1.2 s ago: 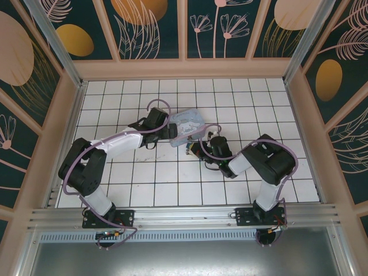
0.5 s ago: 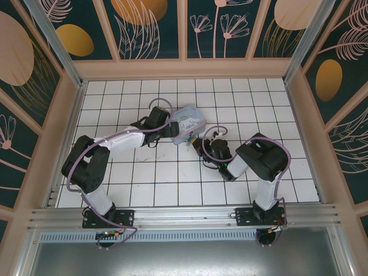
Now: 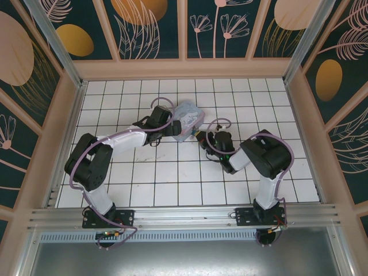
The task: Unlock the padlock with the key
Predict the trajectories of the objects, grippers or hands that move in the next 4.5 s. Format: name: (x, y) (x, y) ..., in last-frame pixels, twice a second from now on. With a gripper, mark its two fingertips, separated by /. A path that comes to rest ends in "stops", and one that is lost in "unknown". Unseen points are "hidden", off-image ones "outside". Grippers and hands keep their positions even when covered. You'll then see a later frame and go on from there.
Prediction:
small blue padlock: (195, 131) (198, 130) (198, 135) (194, 145) (191, 154) stops
small silver key: (193, 137) (196, 136) (196, 141) (191, 152) (187, 160) stops
robot's left gripper: (157, 129)/(176, 127) (158, 128)/(176, 127) (158, 128)/(176, 127) (154, 127)/(174, 126) (131, 104)/(153, 99) (93, 108)/(117, 101) (94, 131)/(115, 125) (95, 126)/(116, 122) (98, 125)/(119, 122) (98, 125)/(119, 122)
robot's right gripper: (197, 134)/(197, 134) (201, 131)/(201, 131) (199, 140)/(199, 140) (197, 152)/(203, 157) (239, 107)/(252, 119) (253, 115)/(273, 124) (258, 125)/(277, 133) (251, 123)/(270, 127) stops

